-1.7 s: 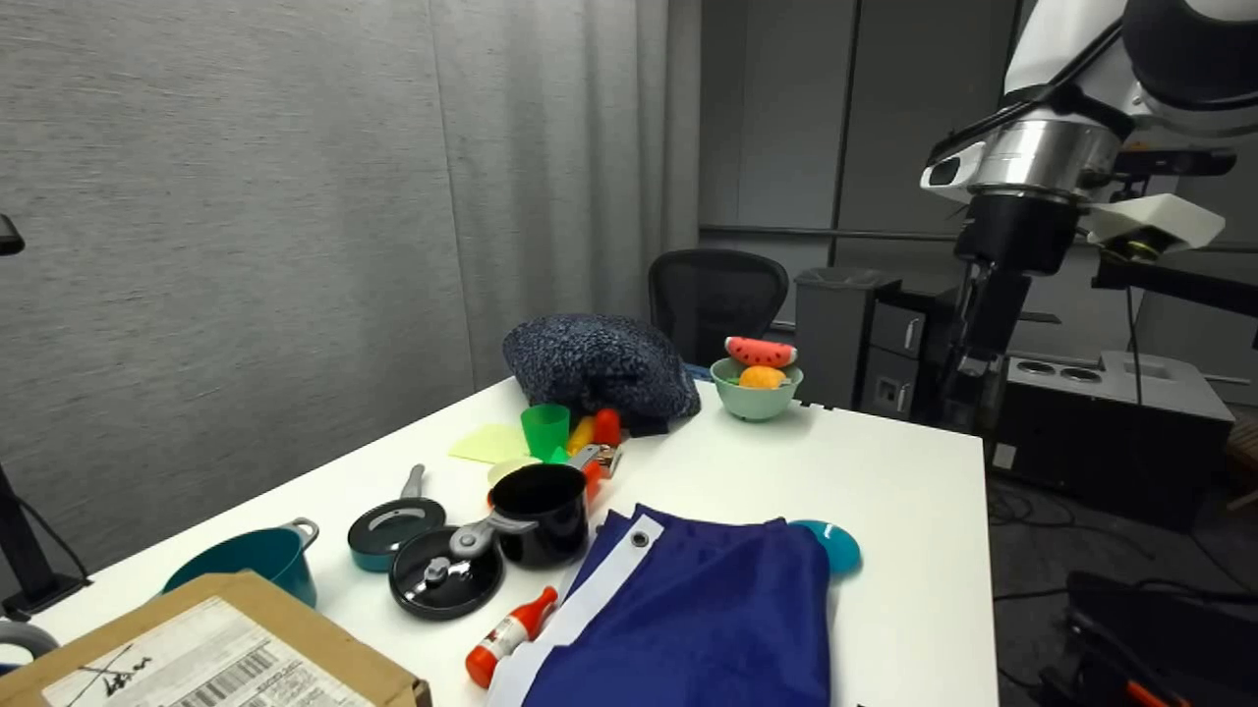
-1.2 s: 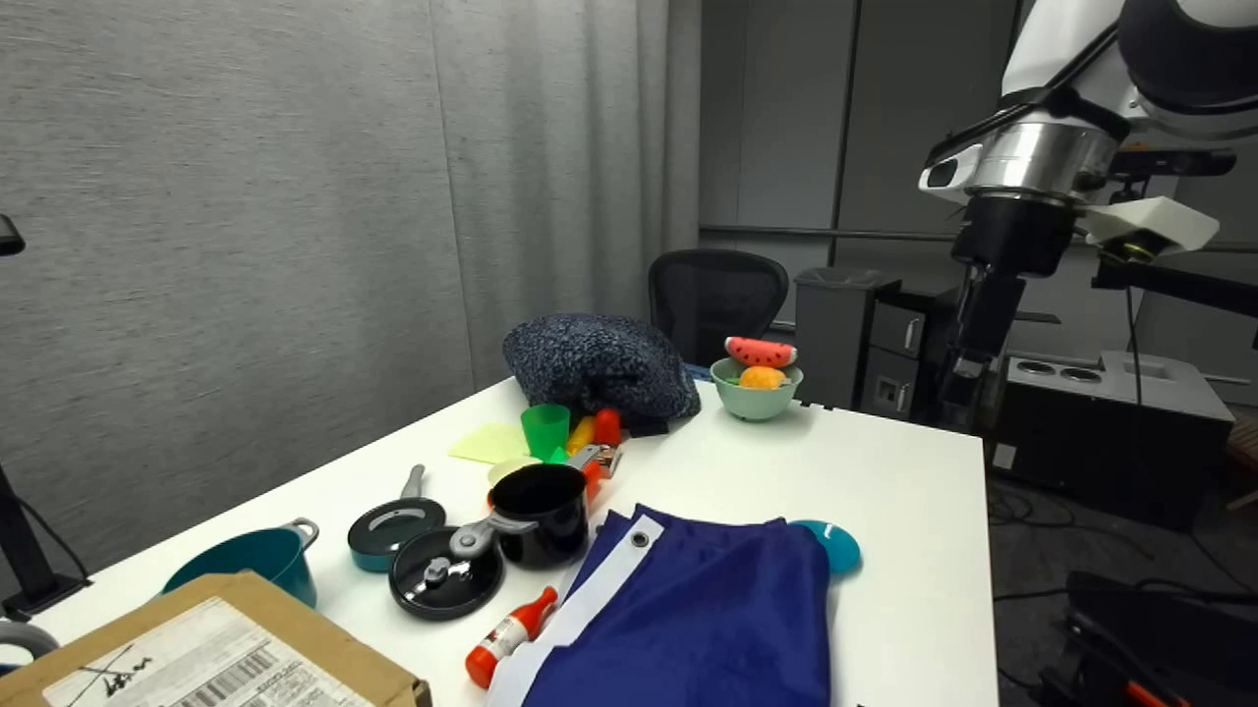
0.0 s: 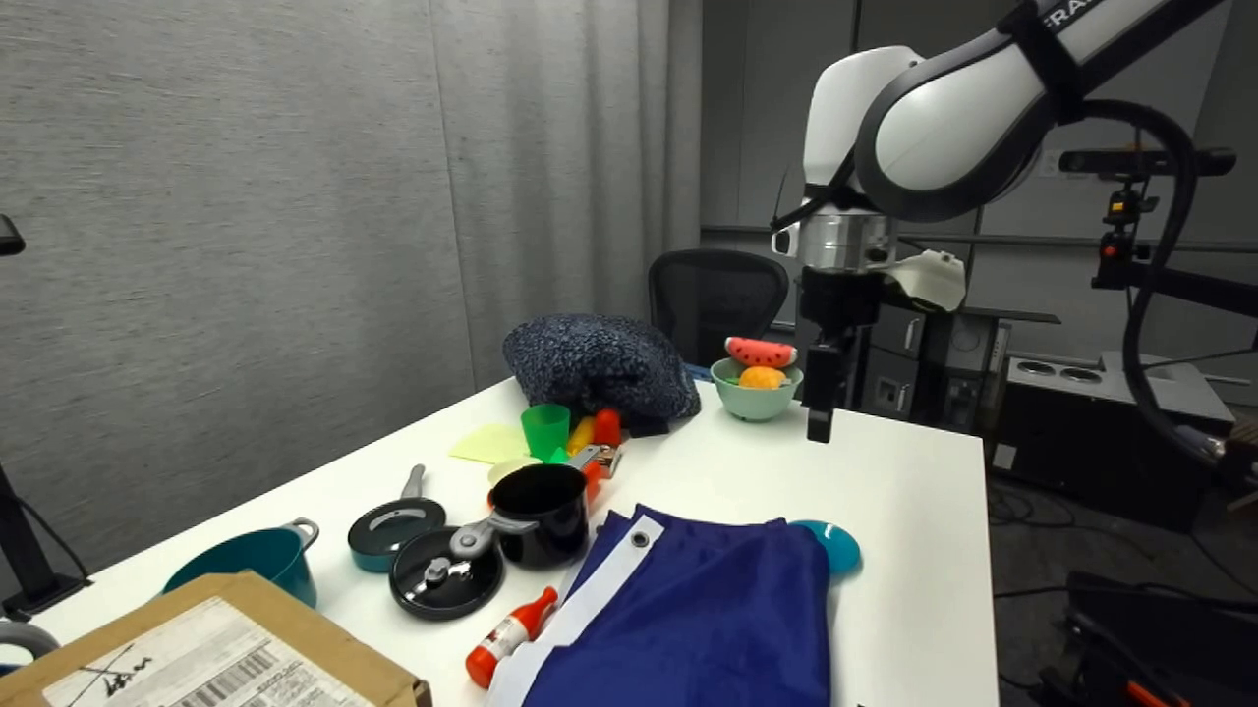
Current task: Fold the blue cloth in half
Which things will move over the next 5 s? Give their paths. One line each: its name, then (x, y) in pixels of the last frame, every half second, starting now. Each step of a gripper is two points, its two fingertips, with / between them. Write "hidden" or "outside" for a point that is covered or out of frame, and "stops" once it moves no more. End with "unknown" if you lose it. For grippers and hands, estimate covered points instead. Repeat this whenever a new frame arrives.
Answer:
blue cloth with white stripe: (680, 624) (680, 624) (680, 624) (680, 624) (680, 624) (678, 627) (672, 631) (667, 636) (656, 645) (639, 657) (627, 671)
gripper: (835, 406)/(820, 438) (835, 406)/(820, 438) (839, 462)/(819, 493) (801, 518)/(789, 549) (792, 539)/(787, 557) (791, 549)/(791, 550) (766, 524)/(766, 525) (705, 550)/(705, 551) (689, 662)/(691, 665) outside outside

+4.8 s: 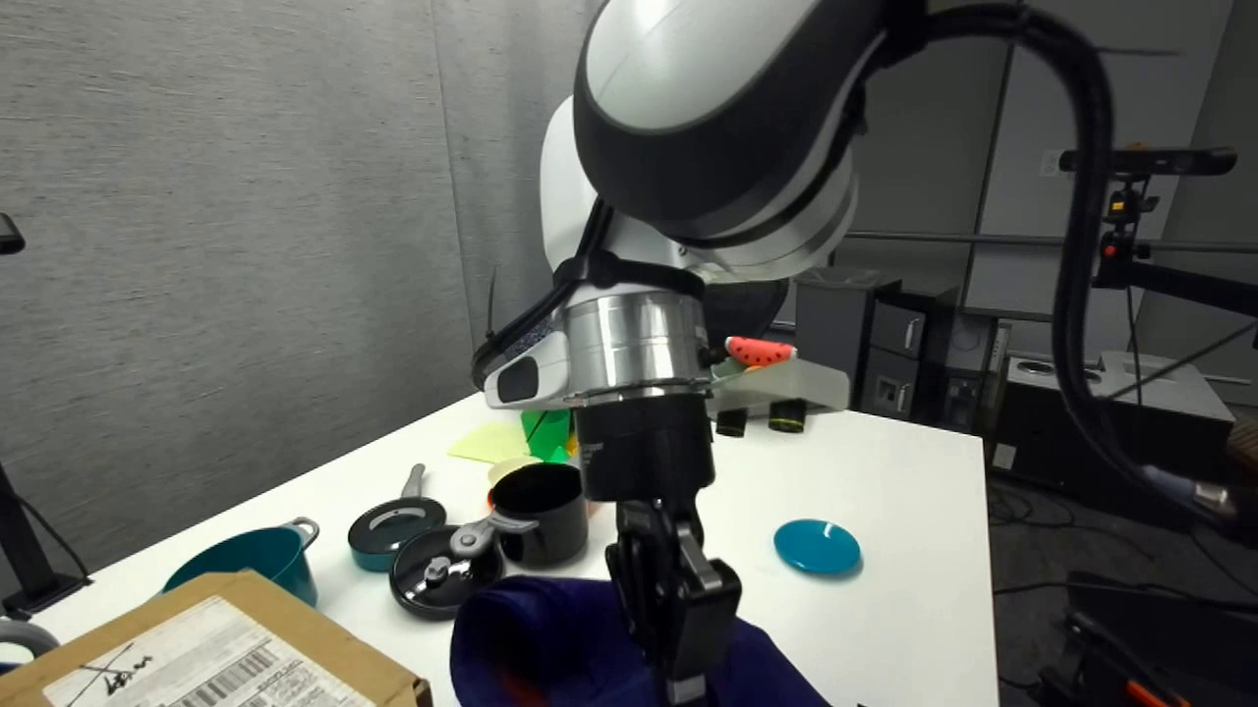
blue cloth with white stripe: (629, 664) (628, 680) (664, 695) stops
gripper: outside outside outside (602, 649)/(618, 694) (699, 574)/(693, 591) (733, 602)/(730, 608) (737, 647)/(737, 648) (733, 676)/(733, 676) outside outside outside

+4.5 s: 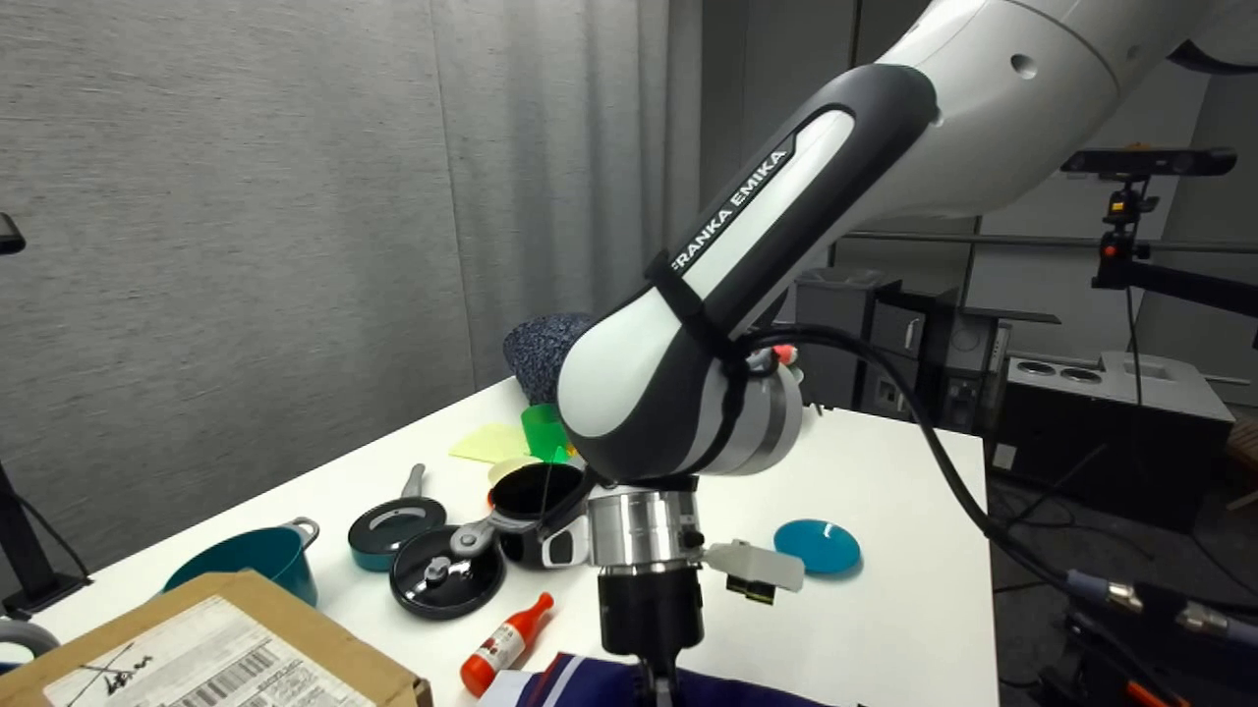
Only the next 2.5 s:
gripper: outside outside outside (657, 547)/(657, 547) (693, 499)/(693, 500) unknown

